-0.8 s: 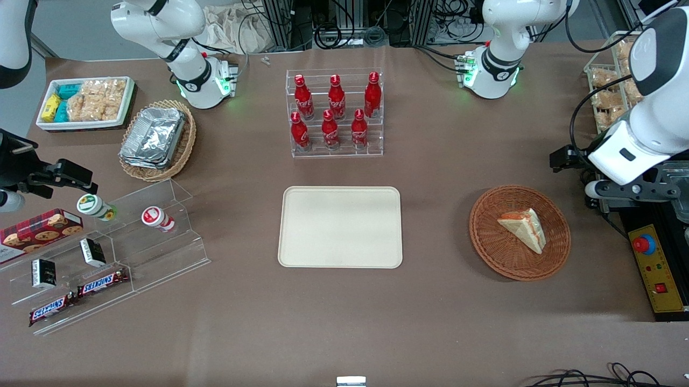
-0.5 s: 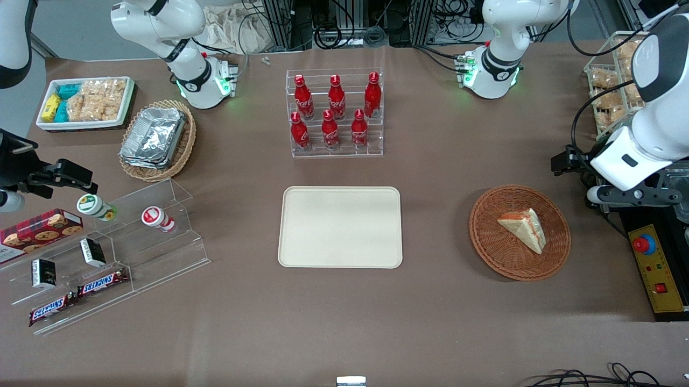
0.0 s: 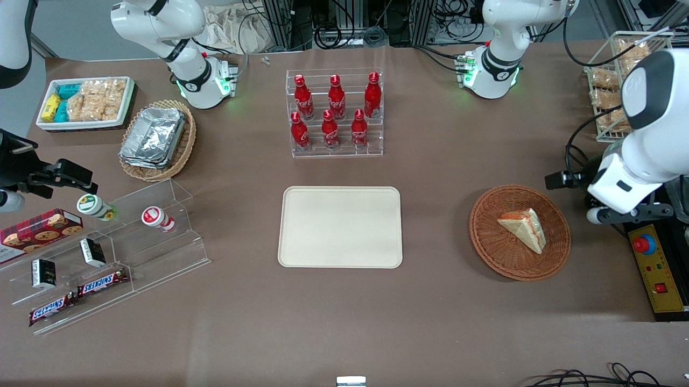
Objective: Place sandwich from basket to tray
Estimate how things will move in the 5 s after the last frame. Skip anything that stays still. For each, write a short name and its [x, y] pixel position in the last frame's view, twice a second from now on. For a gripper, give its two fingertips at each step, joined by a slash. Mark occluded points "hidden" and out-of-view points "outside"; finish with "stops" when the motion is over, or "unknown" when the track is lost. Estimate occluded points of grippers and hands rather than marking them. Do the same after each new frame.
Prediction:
triangular sandwich: [524, 229] [524, 229] [524, 229] [524, 229] [524, 228] [526, 229] [540, 223] [536, 210] [474, 210] [409, 212] [393, 210]
gripper: [550, 193]/[590, 189] [536, 225]/[562, 206] [528, 233]/[550, 212] [525, 237]/[545, 215] [527, 231]/[547, 210] [527, 236]/[537, 221] [541, 231]/[547, 222] [553, 212]/[559, 207] [458, 198]/[465, 196] [407, 207]/[414, 205] [386, 213]/[393, 213]

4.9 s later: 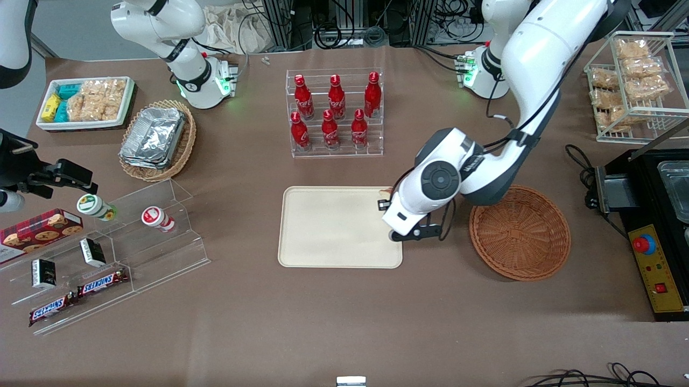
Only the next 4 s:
triangular sandwich: [393, 210] hidden hidden hidden [382, 224] stops
gripper: [393, 211]/[399, 210] [383, 219]/[389, 219] [381, 223]/[390, 222] [372, 225]/[400, 222] [403, 226]/[435, 218] [451, 217]/[484, 204] [504, 196]/[541, 188] [556, 172]/[597, 172] unknown

